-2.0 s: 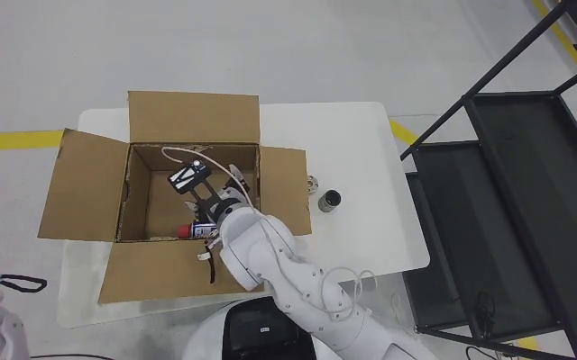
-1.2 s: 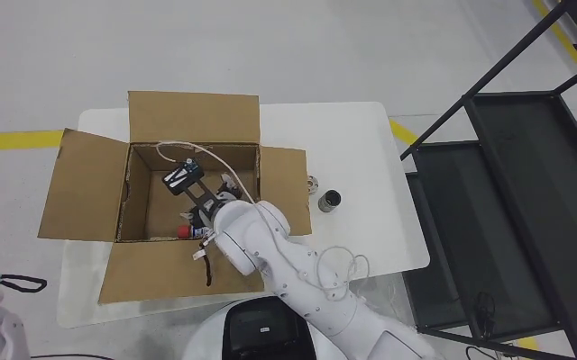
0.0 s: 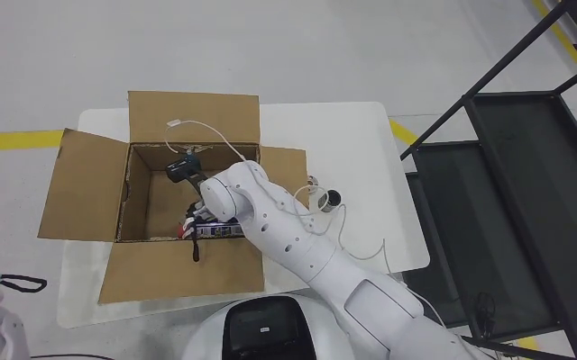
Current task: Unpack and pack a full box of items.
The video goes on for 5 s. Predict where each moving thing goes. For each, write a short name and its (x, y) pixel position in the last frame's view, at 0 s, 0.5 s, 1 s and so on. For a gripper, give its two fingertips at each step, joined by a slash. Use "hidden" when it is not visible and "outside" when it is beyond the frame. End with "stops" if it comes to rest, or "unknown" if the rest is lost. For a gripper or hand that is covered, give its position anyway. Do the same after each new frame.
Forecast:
blue spray can with red cap: (215, 229) (215, 230) (218, 234) (220, 233) (221, 227) (220, 221) (216, 214) (216, 216) (205, 209) (195, 201) (195, 206)
robot's right gripper: (178, 225)/(225, 197) (181, 229)/(227, 199) (202, 241)/(232, 197) (208, 251)/(232, 204) (217, 255)/(238, 210) (218, 228)/(230, 208) (219, 228)/(232, 208) (225, 228)/(237, 208) (209, 222)/(222, 202) (198, 219)/(211, 197) (203, 221)/(217, 200)

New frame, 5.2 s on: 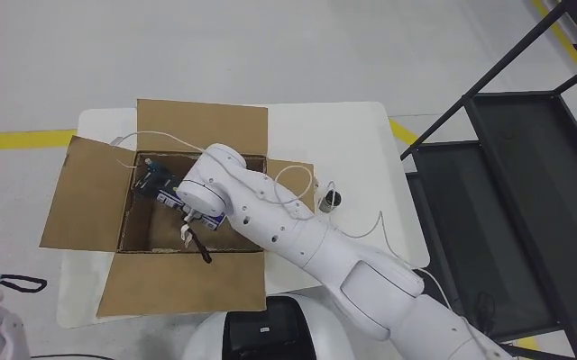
blue spray can with red cap: (188, 204) (170, 190) (239, 157) (309, 124) (332, 134) (345, 141) (371, 152) (385, 165) (380, 167) (373, 169) (369, 175)
robot's right gripper: (186, 220)/(201, 198) (173, 219)/(192, 193) (194, 174)/(221, 151) (278, 134)/(309, 126) (310, 145)/(337, 147) (309, 145)/(337, 148) (353, 148)/(379, 153) (365, 158)/(386, 166) (362, 164)/(382, 172) (352, 165)/(372, 171) (350, 169)/(370, 175)

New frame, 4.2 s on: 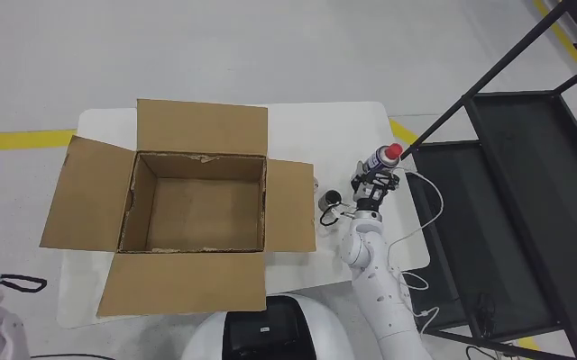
blue spray can with red cap: (376, 166) (372, 171) (368, 177) stops
robot's right gripper: (358, 161)/(378, 167) (352, 167)/(372, 173) (348, 170)/(371, 176) (341, 169)/(382, 181) (352, 159)/(404, 171) (279, 175)/(344, 162) (227, 202)/(285, 169) (219, 203)/(280, 177) (244, 206)/(301, 203) (289, 187)/(335, 198) (353, 151)/(405, 163)

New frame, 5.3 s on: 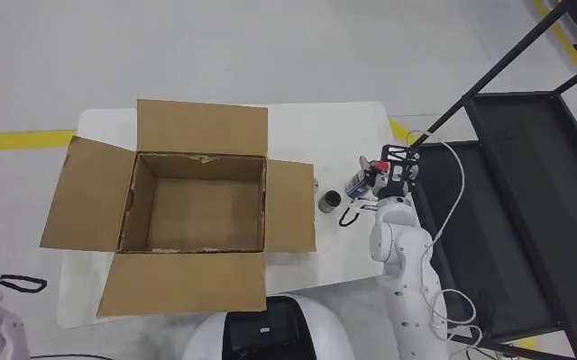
blue spray can with red cap: (366, 179) (366, 179) (366, 171) (363, 157) (326, 166) (253, 196) (215, 204) (218, 207) (215, 216) (209, 227) (207, 236)
robot's right gripper: (356, 158)/(409, 165) (347, 168)/(396, 171) (344, 163)/(380, 168) (352, 159)/(371, 161) (328, 151)/(352, 148) (244, 212)/(266, 191) (205, 222)/(218, 198) (214, 222)/(222, 199) (220, 231)/(226, 208) (206, 251)/(219, 204) (168, 236)/(197, 183)

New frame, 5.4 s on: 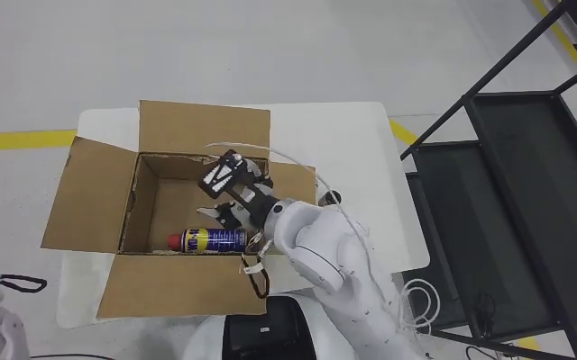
open cardboard box: (195, 207) (195, 207) (195, 207) (195, 207) (182, 210) (174, 212) stops
blue spray can with red cap: (209, 241) (209, 241) (209, 241) (209, 241) (200, 244) (194, 245) stops
robot's right gripper: (197, 217)/(244, 166) (284, 185)/(338, 158) (312, 174)/(360, 170) (291, 178)/(332, 178) (266, 187)/(305, 181) (253, 174)/(295, 165) (287, 196)/(332, 171) (290, 234)/(318, 190) (297, 216)/(321, 174) (302, 201)/(327, 162) (304, 204)/(328, 164)

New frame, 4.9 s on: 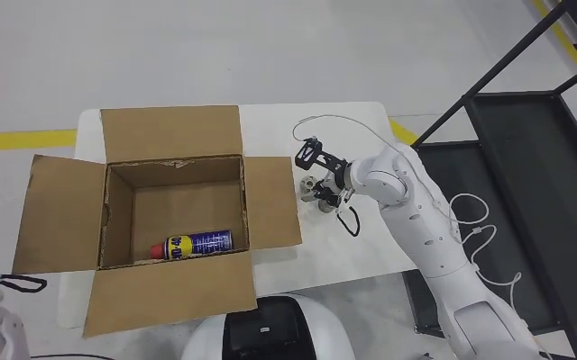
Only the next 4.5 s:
round silver metal part: (309, 185) (309, 185) (309, 185) (309, 185) (309, 185) (309, 182) (308, 177) (318, 161) (317, 158) (278, 180)
robot's right gripper: (302, 201)/(327, 162) (302, 202)/(321, 161) (303, 197)/(319, 165) (305, 206)/(319, 173) (299, 206)/(314, 171) (301, 202)/(316, 171) (304, 190)/(310, 178) (304, 166)/(310, 154) (313, 167)/(320, 151) (275, 189)/(279, 169)

